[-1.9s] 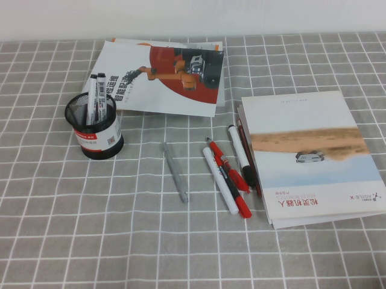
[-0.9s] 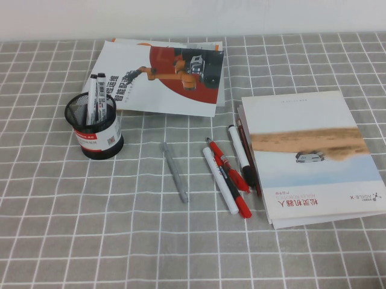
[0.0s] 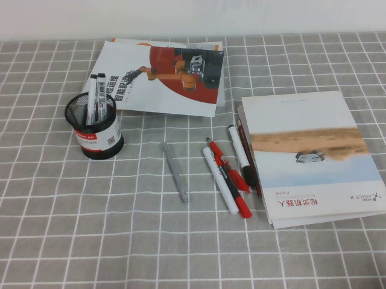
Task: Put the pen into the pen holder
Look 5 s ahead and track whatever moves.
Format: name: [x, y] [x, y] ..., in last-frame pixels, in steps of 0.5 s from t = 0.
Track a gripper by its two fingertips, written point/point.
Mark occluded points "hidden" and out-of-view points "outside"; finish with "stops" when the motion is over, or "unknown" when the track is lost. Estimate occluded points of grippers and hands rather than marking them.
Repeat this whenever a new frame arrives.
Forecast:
white paint marker: [220, 181] [220, 181] [220, 181] [220, 181] [220, 181] [220, 181] [220, 181] [220, 181] [220, 181] [218, 182] [189, 153]
robot's right gripper: outside outside outside outside outside [381, 187]/[381, 187] [330, 174]/[330, 174] [244, 168]/[250, 165] [206, 173]/[219, 165] [210, 179]/[215, 176] [185, 162]/[190, 160]

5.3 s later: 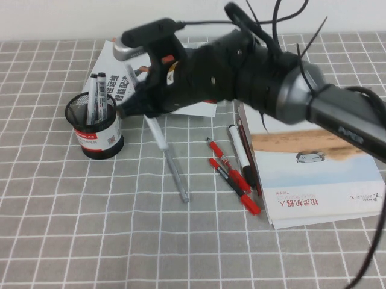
white paint marker: [146, 108] [106, 70] [86, 71] [89, 87] [93, 102] [95, 111] stops
robot's right gripper: [138, 102]/[144, 99] [89, 56]/[95, 52] [81, 63]/[87, 60] [81, 75]/[102, 65] [123, 85]/[124, 85] [227, 140]/[227, 140] [327, 207]/[327, 207] outside outside outside outside

